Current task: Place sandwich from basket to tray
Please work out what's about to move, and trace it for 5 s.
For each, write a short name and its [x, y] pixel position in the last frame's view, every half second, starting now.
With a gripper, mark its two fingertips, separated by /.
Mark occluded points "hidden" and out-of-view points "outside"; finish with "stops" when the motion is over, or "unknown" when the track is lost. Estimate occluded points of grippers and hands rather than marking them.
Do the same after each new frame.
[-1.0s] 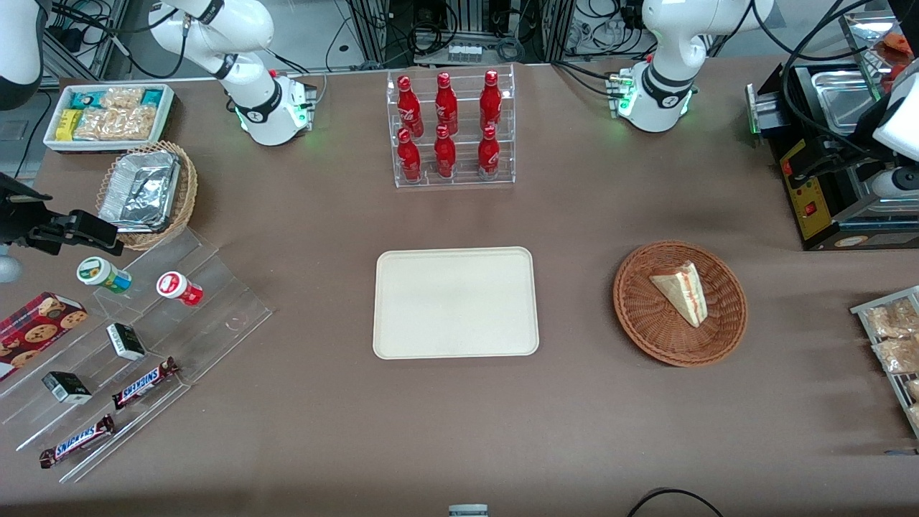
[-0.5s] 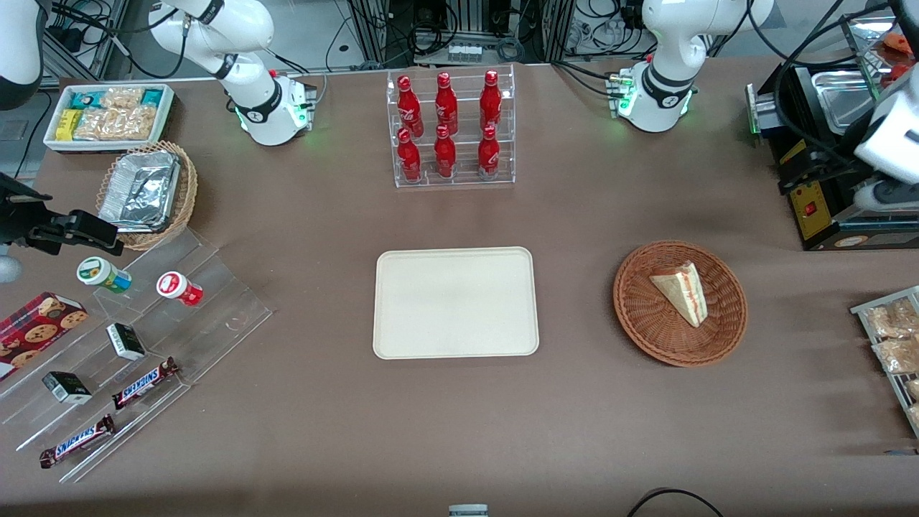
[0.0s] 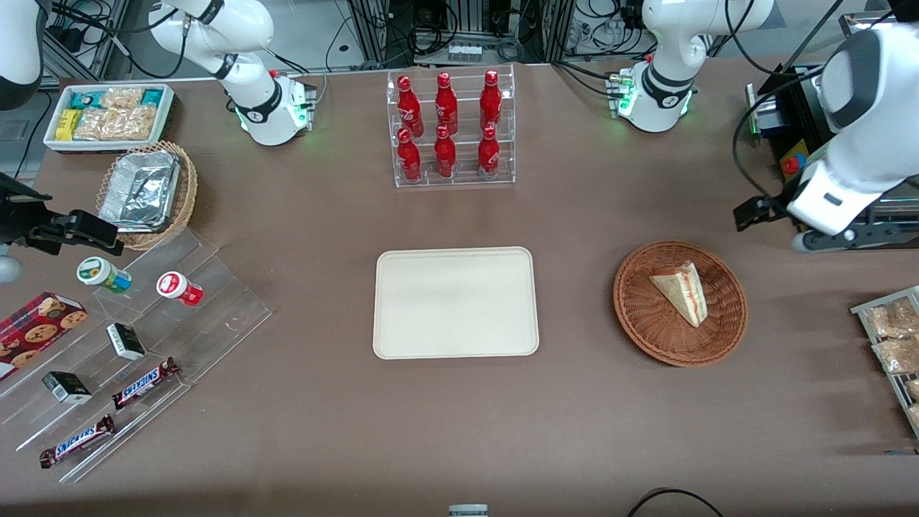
triangular sandwich: [684, 292] [684, 292] [684, 292] [684, 292] [684, 292] [684, 291] [650, 286] [577, 292] [513, 298] [502, 303] [492, 307]
gripper: [740, 227]/[791, 220] [704, 253]/[745, 237] [685, 276]/[721, 259] [675, 291]/[708, 272] [671, 290]/[693, 275] [685, 282]/[696, 275] [644, 271]/[653, 268] [565, 270]/[574, 269] [510, 282]/[518, 282] [495, 290]/[503, 290] [493, 295]/[501, 296]

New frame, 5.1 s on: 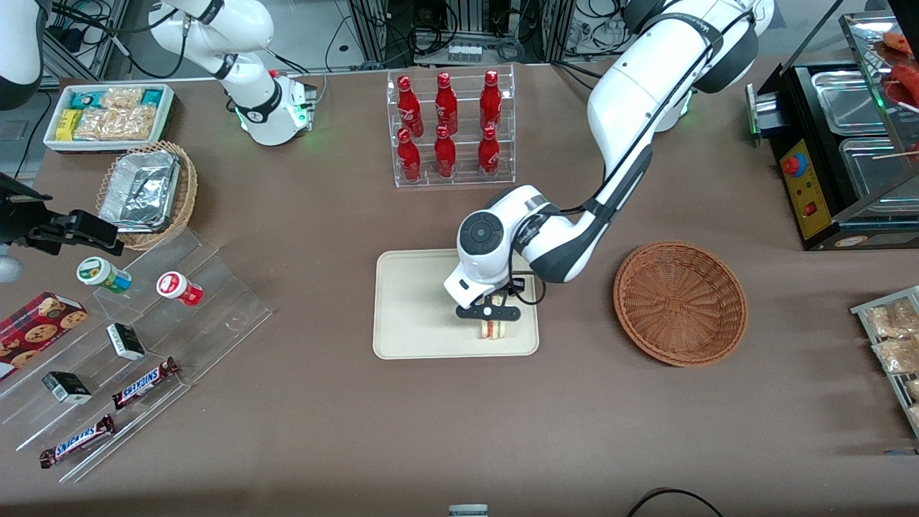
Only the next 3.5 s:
gripper: [492, 296]/[500, 296] [485, 295]/[495, 295] [474, 298]/[506, 299] [470, 313]/[511, 313] [531, 337]/[576, 330] [621, 322]/[671, 318] [682, 279]/[739, 271] [737, 227]/[798, 216]

